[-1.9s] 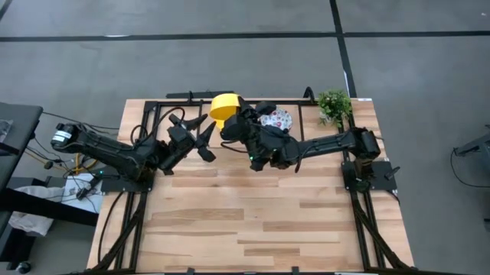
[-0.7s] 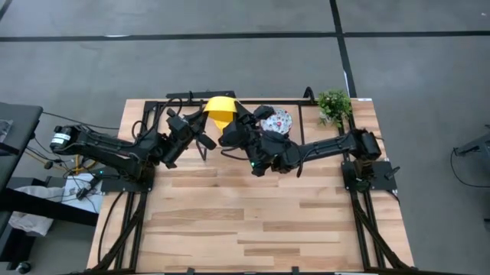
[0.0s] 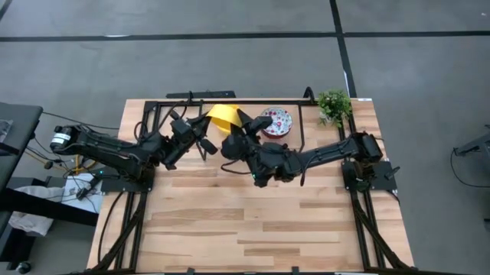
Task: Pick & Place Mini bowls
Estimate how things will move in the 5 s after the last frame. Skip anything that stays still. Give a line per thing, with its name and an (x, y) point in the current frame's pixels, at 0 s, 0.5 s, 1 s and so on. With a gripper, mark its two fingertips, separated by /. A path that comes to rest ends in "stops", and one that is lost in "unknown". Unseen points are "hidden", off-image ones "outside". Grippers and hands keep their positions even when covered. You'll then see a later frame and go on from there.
yellow mini bowl: (224, 117) (224, 114) (225, 111) (225, 108) (226, 106) (226, 104) (227, 107) (224, 109) (226, 110) (228, 111) (230, 112)
robot's left gripper: (213, 112)/(213, 112) (208, 104)/(208, 104) (214, 107)/(214, 107) (218, 97)/(218, 97) (223, 108)/(223, 108) (213, 106)/(213, 106) (218, 112)/(218, 112) (211, 114)/(211, 114) (211, 114)/(211, 114) (218, 113)/(218, 113) (219, 116)/(219, 116)
robot's right gripper: (233, 115)/(239, 109) (237, 125)/(244, 118) (266, 135)/(270, 126) (296, 147)/(296, 138) (316, 148)/(315, 140) (323, 149)/(322, 142) (336, 153)/(334, 145) (345, 151)/(343, 143) (337, 155)/(335, 148) stops

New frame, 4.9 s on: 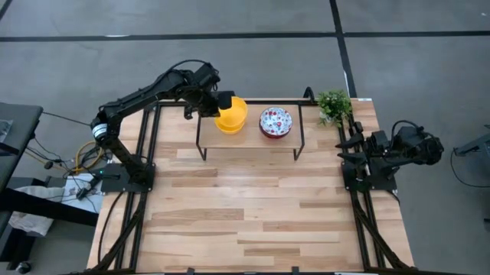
robot's left gripper: (220, 116)/(220, 116) (217, 117)/(217, 117) (216, 117)/(217, 117) (213, 115)/(217, 114) (216, 99)/(219, 98) (219, 111)/(220, 111) (220, 113)/(220, 113) (222, 101)/(222, 101) (222, 103)/(222, 103) (226, 110)/(227, 110) (197, 125)/(197, 125)

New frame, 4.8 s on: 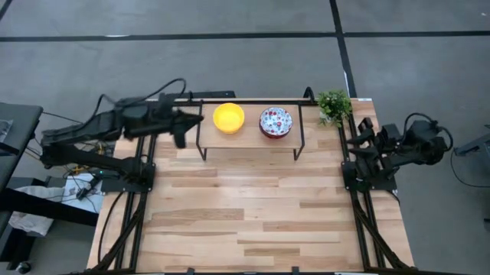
robot's left gripper: (206, 115)/(206, 115) (189, 136)/(189, 137) (184, 144)/(184, 145) (189, 148)/(189, 148) (178, 151)/(178, 151) (183, 157)/(183, 157) (185, 159)/(185, 159) (186, 159)/(186, 159) (189, 161)/(189, 161) (189, 161)/(189, 161) (189, 165)/(189, 165)
robot's right gripper: (348, 150)/(345, 143) (345, 152)/(342, 146) (333, 164)/(330, 157) (326, 167)/(323, 161) (328, 169)/(325, 163) (321, 173)/(318, 167) (316, 175)/(313, 169) (312, 174)/(310, 168) (307, 167)/(306, 162) (308, 172)/(307, 166) (308, 173)/(307, 167)

